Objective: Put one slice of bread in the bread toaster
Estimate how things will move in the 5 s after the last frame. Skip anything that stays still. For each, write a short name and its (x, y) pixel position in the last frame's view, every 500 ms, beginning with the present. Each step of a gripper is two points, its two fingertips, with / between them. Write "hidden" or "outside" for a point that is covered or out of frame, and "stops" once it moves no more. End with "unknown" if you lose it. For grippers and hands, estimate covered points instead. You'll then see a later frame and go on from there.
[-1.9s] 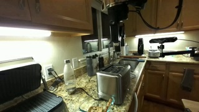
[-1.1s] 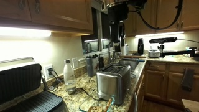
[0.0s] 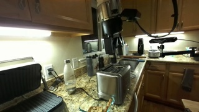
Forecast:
gripper: (120, 56)/(114, 63) (123, 58)/(112, 66) (128, 62)/(113, 70) (127, 68)/(111, 76) (117, 80)/(101, 86) (114, 85)/(97, 91) (114, 89)/(96, 95) (117, 94)/(99, 101) (118, 97)/(101, 104) (119, 97)/(102, 104) (116, 98)/(101, 104)

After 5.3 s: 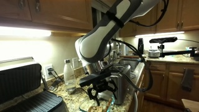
slice of brown bread: (108, 107) (108, 107) (106, 108) (104, 108) (100, 106) (96, 102) (95, 98) (97, 89) (101, 80) (108, 72) (115, 68)
gripper: (115, 99)/(100, 105) (114, 102)/(101, 107) (110, 105)/(105, 107) (108, 103)/(104, 105) (102, 98)/(99, 99) (97, 92)/(95, 93) (97, 89)/(95, 90) (99, 80)/(97, 81) (103, 71)/(101, 72) (110, 63)/(107, 63) (117, 59)/(115, 60)

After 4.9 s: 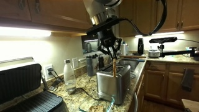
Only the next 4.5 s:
slice of brown bread: (114, 68) (120, 68) (122, 65) (122, 64) (121, 63) (120, 64) (118, 64) (116, 65) (117, 70) (117, 75)
gripper: (116, 59)/(114, 60) (122, 61)/(120, 61) (124, 58)/(122, 59) (123, 54)/(121, 55) (123, 55)/(121, 56) (123, 57)/(121, 58) (119, 57)/(117, 58) (119, 58)/(117, 59) (121, 57)/(115, 59) (121, 57)/(115, 59)

